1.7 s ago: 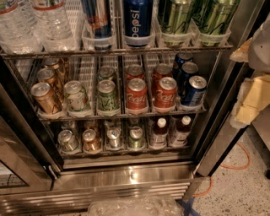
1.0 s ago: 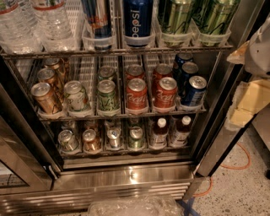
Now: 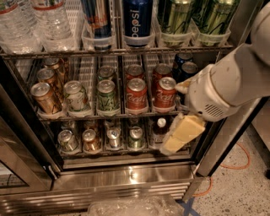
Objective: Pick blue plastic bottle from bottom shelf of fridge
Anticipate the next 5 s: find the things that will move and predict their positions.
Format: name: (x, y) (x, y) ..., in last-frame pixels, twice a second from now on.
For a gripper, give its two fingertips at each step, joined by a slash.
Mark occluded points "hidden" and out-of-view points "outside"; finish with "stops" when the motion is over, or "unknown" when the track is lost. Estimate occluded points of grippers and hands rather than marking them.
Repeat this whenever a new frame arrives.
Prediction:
robot gripper with yellow fingers: (164, 152)/(176, 87) (146, 172)/(163, 108) (137, 177)/(157, 114) (134, 174)/(155, 112) (129, 175)/(153, 120) (124, 178)/(153, 131) (120, 178)/(156, 136) (119, 180)/(160, 141) (124, 187)/(163, 148) (119, 188)/(162, 154) (118, 188)/(162, 156)

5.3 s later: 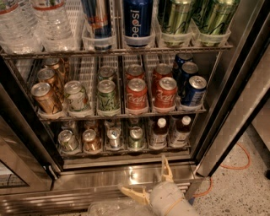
robot gripper with yellow fingers: (119, 186)/(163, 155) (124, 181)/(171, 153) (124, 175)/(172, 151) (127, 172)/(175, 151) (132, 170)/(180, 154) (135, 164)/(182, 151) (136, 162)/(182, 150) (135, 158)/(180, 147) (137, 154)/(177, 145) (140, 151)/(172, 143) (143, 148)/(167, 142)

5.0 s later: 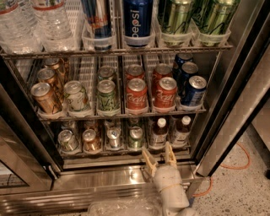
robot gripper with yellow fingers: (143, 148)/(167, 142) (139, 148)/(173, 140) (141, 144)/(171, 138) (142, 141)/(171, 136) (145, 137)/(170, 133) (144, 129)/(169, 126) (143, 127)/(169, 123) (143, 126)/(169, 123) (144, 126)/(167, 123) (147, 126)/(167, 123) (147, 126)/(167, 123)

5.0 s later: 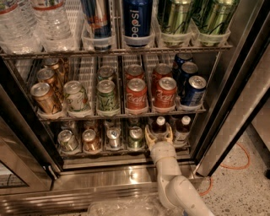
plastic bottle of dark drink with white cap: (159, 132) (159, 133) (159, 133) (160, 132) (159, 130) (159, 128) (159, 128) (159, 136) (158, 149) (159, 153) (161, 151)
robot gripper with yellow fingers: (147, 126)/(167, 123) (149, 127)/(168, 125) (149, 127)/(168, 126) (149, 127)/(169, 125) (148, 126)/(168, 123) (148, 128)/(168, 123) (148, 129)/(167, 122) (147, 137)/(166, 129) (146, 151)/(166, 140) (146, 155)/(167, 143) (148, 156)/(168, 140)

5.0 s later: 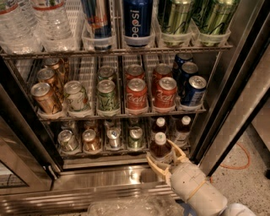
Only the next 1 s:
plastic bottle of dark drink with white cap: (161, 151) (162, 145) (163, 140)
robot gripper with yellow fingers: (148, 156)/(168, 140) (148, 151)/(169, 133) (150, 148)/(170, 128)

